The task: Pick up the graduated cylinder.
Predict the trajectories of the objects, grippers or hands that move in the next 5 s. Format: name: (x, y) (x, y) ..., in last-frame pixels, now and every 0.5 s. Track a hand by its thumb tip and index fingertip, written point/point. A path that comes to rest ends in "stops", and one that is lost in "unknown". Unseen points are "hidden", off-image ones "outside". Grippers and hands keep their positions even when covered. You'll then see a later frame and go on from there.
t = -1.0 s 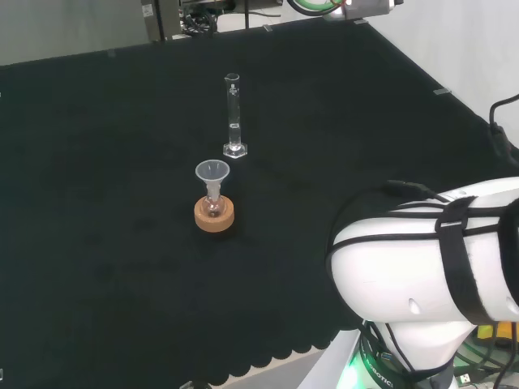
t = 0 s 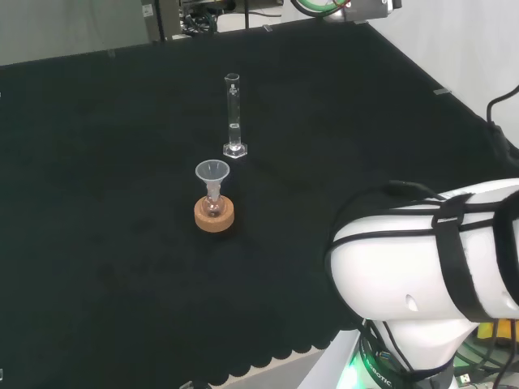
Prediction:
robot hand: outside (255, 6)/(261, 0) (251, 22)/(258, 6) (253, 43)/(262, 17) (260, 42)/(267, 16) (256, 80)/(260, 53) (258, 100)/(257, 73) (251, 105)/(249, 78) (247, 107)/(243, 80) (244, 111)/(238, 82) (239, 115)/(234, 85)

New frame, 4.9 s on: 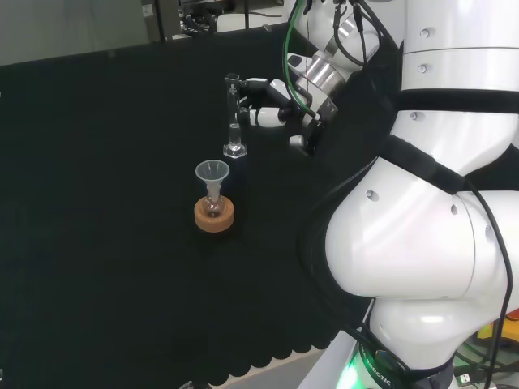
robot hand: (239, 115)/(234, 85) (237, 117)/(233, 87) (234, 119)/(230, 88) (230, 119)/(225, 88) (229, 122)/(223, 92) (228, 122)/(223, 93) (227, 122)/(222, 94) (227, 119)/(221, 96) (227, 118)/(221, 96) stops

